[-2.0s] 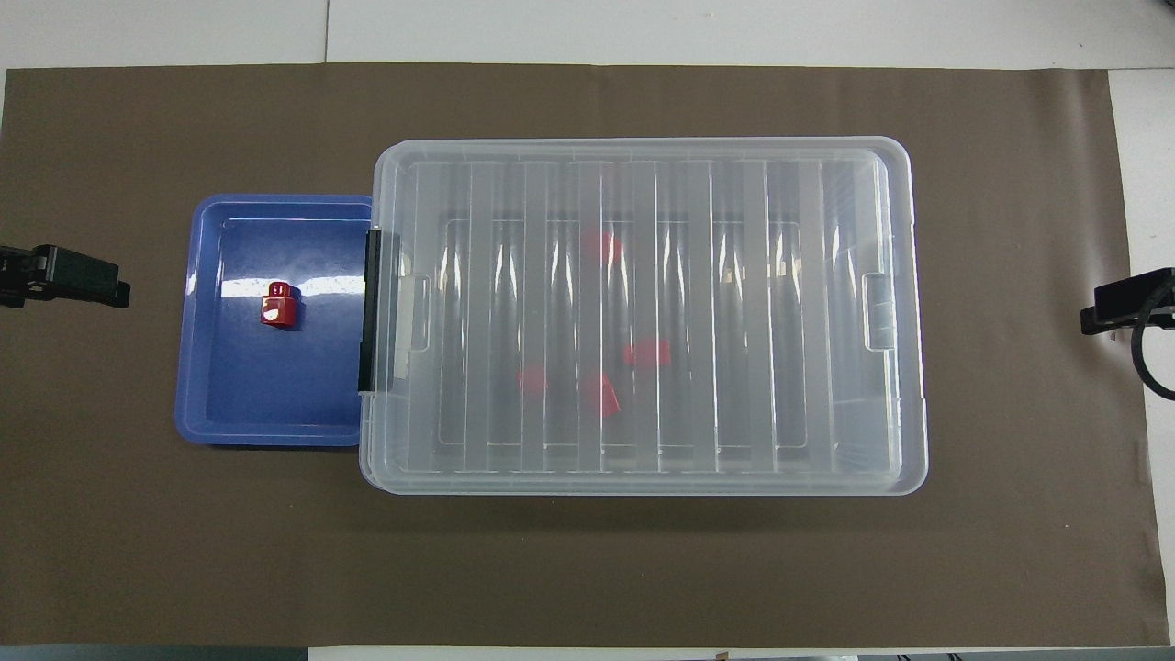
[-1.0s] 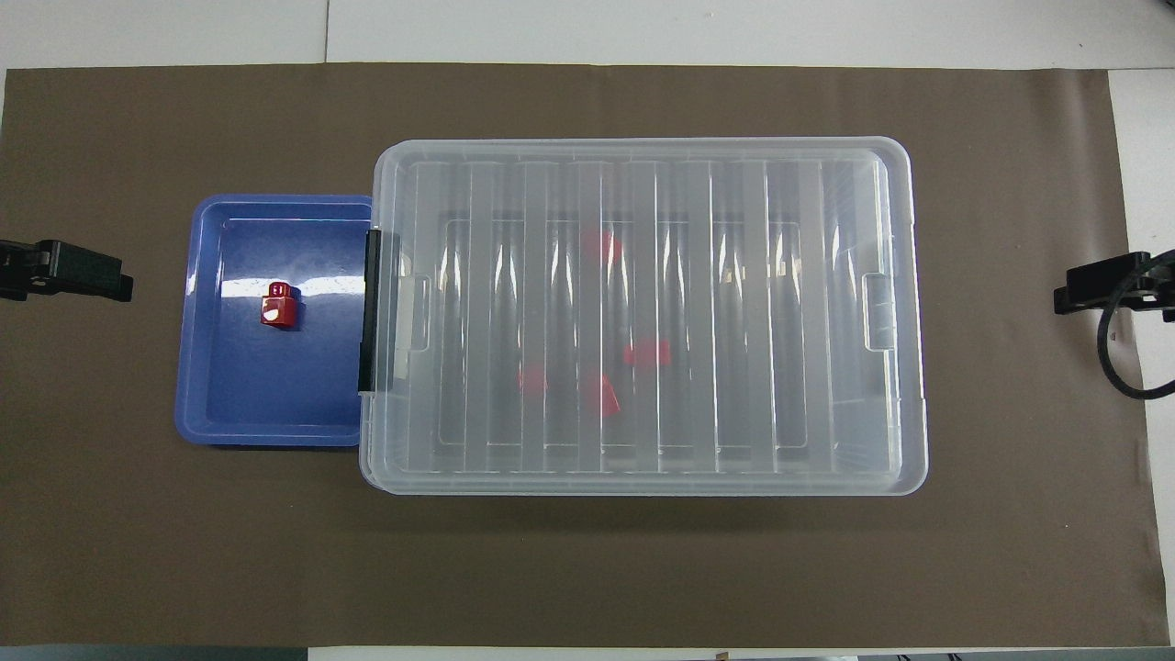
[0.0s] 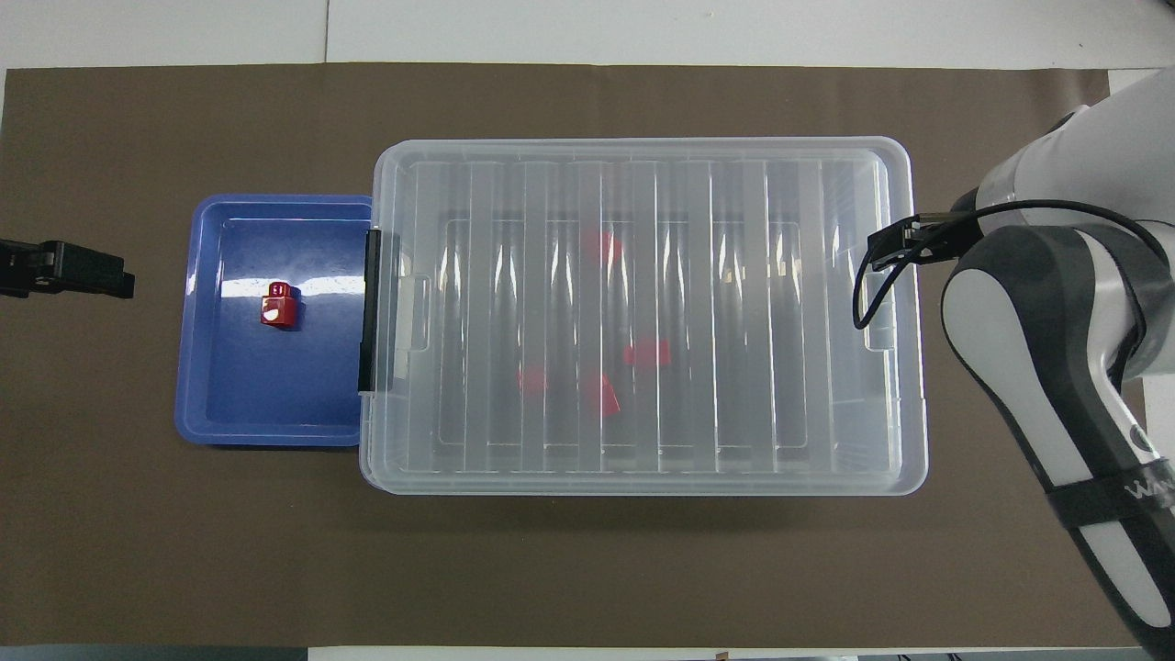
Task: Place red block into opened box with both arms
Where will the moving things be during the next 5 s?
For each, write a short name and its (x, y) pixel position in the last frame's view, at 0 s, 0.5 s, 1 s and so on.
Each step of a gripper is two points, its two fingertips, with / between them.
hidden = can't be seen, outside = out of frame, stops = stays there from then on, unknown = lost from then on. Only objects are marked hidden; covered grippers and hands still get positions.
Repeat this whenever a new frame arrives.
clear plastic lid: (646, 316) (648, 316) (667, 318) (699, 319) (735, 319) (767, 321) (797, 321) (804, 321) (819, 321) stops
red block: (277, 305) (277, 305) (277, 305) (277, 305) (277, 305) (277, 300) (227, 278) (263, 277) (391, 301) hidden hidden
robot's left gripper: (117, 283)/(20, 284) (156, 277)/(67, 279) (238, 285)/(164, 285) (290, 295)/(224, 293) (301, 307)/(241, 306) (285, 303)/(262, 303) (239, 282)/(213, 282) (269, 281)/(238, 279) (395, 299)/(364, 297) (474, 291)/(446, 290) (491, 289)/(465, 288)
robot's right gripper: (961, 260)/(882, 260) (957, 274)/(881, 273) (990, 277)/(915, 278) (1023, 275)/(948, 280) (1057, 275)/(984, 283) (1087, 274)/(1014, 285) (1122, 274)/(1050, 288) (1130, 274)/(1057, 289) (1143, 275)/(1071, 291) (1144, 275)/(1071, 291) (1172, 259)/(1094, 274)

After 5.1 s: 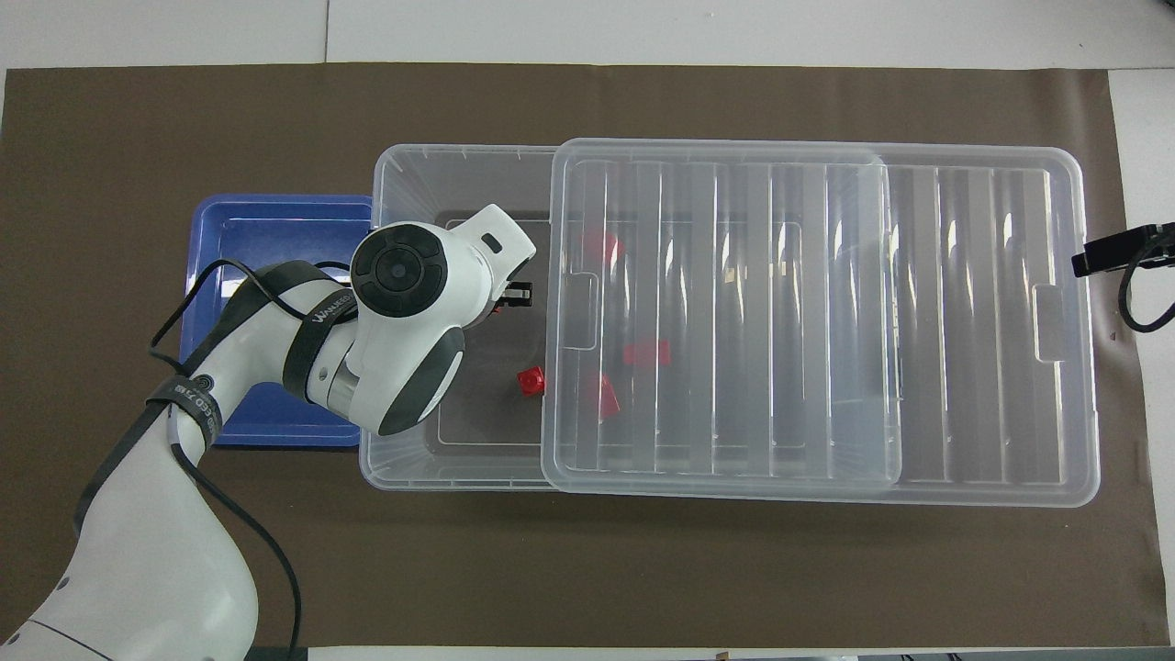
clear plastic lid: (819, 321) (819, 321) (819, 321) (818, 321) (816, 321) (815, 321) (815, 321) (803, 319) (780, 317) (753, 316) (731, 316)
robot's left gripper: (496, 289)/(471, 289) (505, 293)/(481, 292) (519, 280)/(457, 282) (490, 288)/(416, 291) (409, 296)/(325, 302) (299, 273)/(212, 274) (168, 269)/(75, 269) (130, 273)/(35, 274) (132, 277)/(38, 278) stops
robot's right gripper: (1164, 255)/(1082, 265) (1128, 285)/(1036, 284) (1137, 277)/(1047, 274) (1156, 280)/(1137, 280) (1154, 300)/(1153, 300) (1147, 321)/(1146, 321) (1103, 317)/(1102, 317) (1079, 311)/(1078, 311) (1051, 306)/(1050, 306) (1023, 302)/(1022, 302) (1014, 302)/(1013, 302)

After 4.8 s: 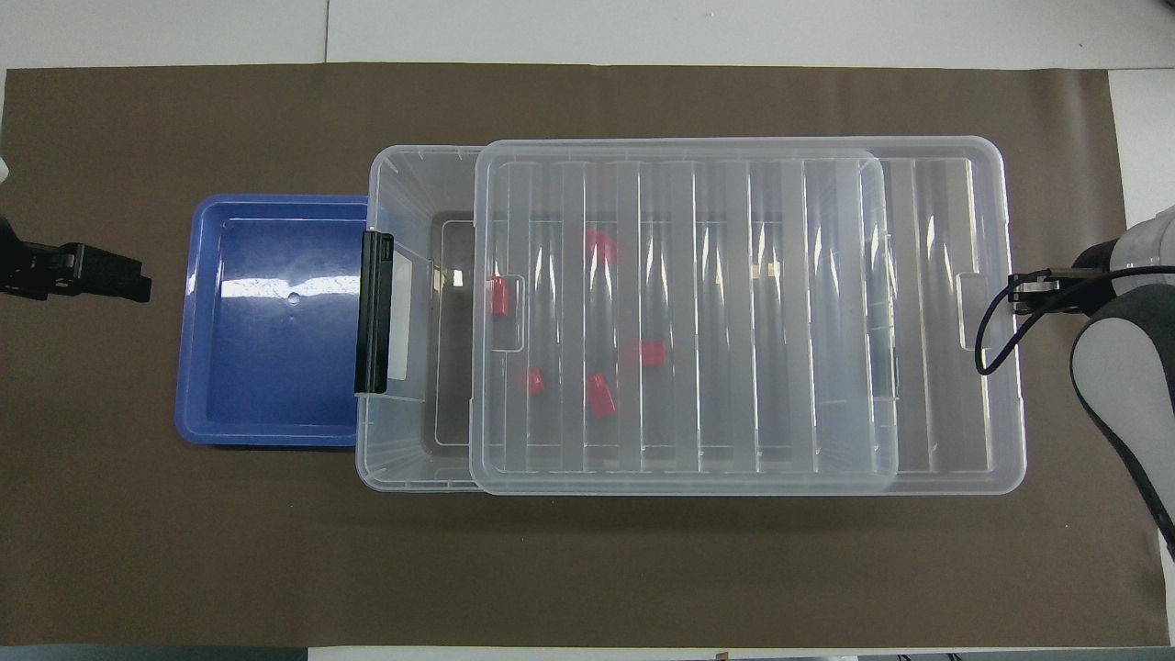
clear plastic lid: (744, 316) (716, 316) (685, 316) (674, 316) (666, 316) (660, 316) (649, 316) stops
robot's right gripper: (1017, 302)/(1016, 302) (990, 300)/(990, 300) (963, 300)/(962, 300) (948, 301)/(947, 301) (940, 301)/(939, 301) (936, 301)/(935, 301) (928, 302)/(927, 301) (926, 302)/(925, 301) (925, 301)/(925, 301) (944, 298)/(943, 297) (1029, 310)/(1001, 308)

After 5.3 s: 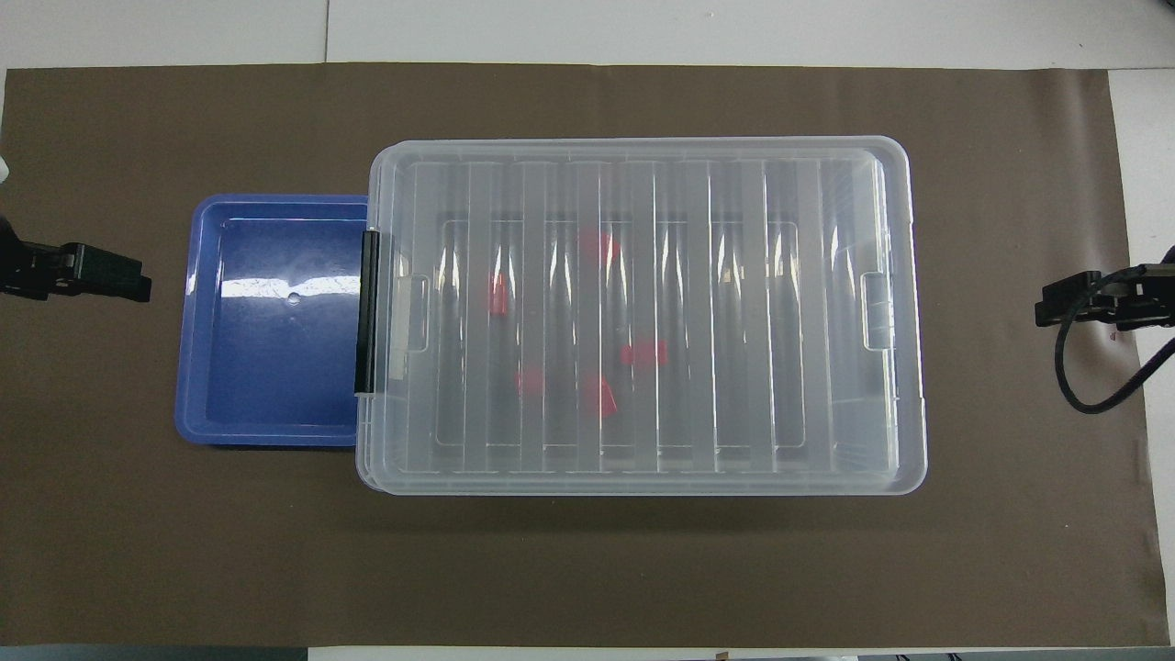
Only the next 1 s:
robot's right gripper: (1117, 317)/(1046, 313) outside/(1075, 302) (1166, 306)/(1068, 300)

